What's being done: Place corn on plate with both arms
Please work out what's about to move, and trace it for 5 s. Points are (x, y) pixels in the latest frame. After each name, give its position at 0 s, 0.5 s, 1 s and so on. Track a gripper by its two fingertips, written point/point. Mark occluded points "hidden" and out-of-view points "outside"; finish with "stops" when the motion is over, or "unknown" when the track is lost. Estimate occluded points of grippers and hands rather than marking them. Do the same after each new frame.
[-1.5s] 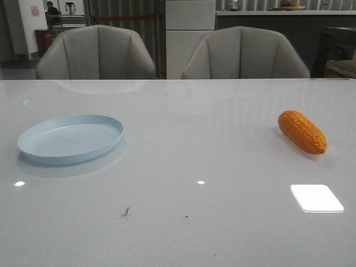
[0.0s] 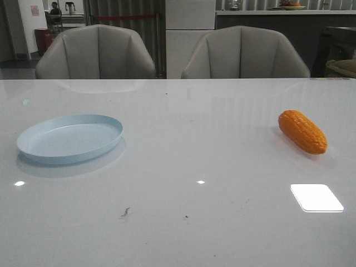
light blue plate: (70, 139) (70, 139) (70, 139) (70, 139) (70, 139) (70, 139) (70, 139) (70, 139) (69, 137) (83, 98) (142, 87)
robot's left gripper: outside outside outside outside outside outside outside/(23, 95) (10, 149)/(33, 146) (21, 147)/(28, 146) (36, 96)/(42, 95) (112, 78)/(117, 76)

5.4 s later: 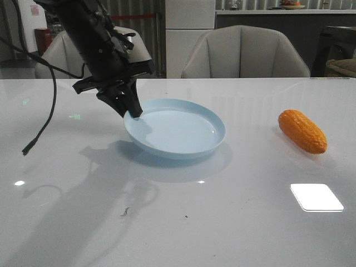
light blue plate: (175, 129) (174, 135) stops
orange corn cob: (303, 132) (303, 132) (303, 132) (303, 132) (303, 132) (303, 132) (303, 132) (303, 132) (302, 130) (302, 126) (301, 122)
robot's left gripper: (133, 120)/(138, 119) (123, 118)/(148, 113) (114, 98)/(141, 94) outside outside outside outside outside stops
robot's right gripper: outside outside outside (346, 45)/outside (331, 68)/outside (330, 67)/outside (331, 69)/outside (311, 73)/(337, 75) (294, 118)/(318, 119) (294, 130)/(316, 131) (291, 126)/(313, 127)

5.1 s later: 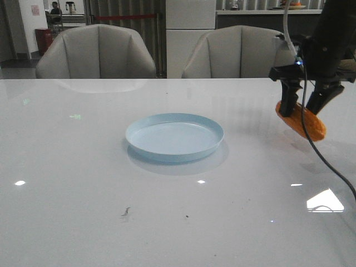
orange corn cob: (301, 121) (226, 80) (167, 120) (171, 132) stops
robot's right gripper: (285, 117)/(306, 118) (209, 75)/(229, 75) (153, 117)/(174, 115) (156, 131)/(176, 128) (151, 107)/(176, 105) outside outside stops

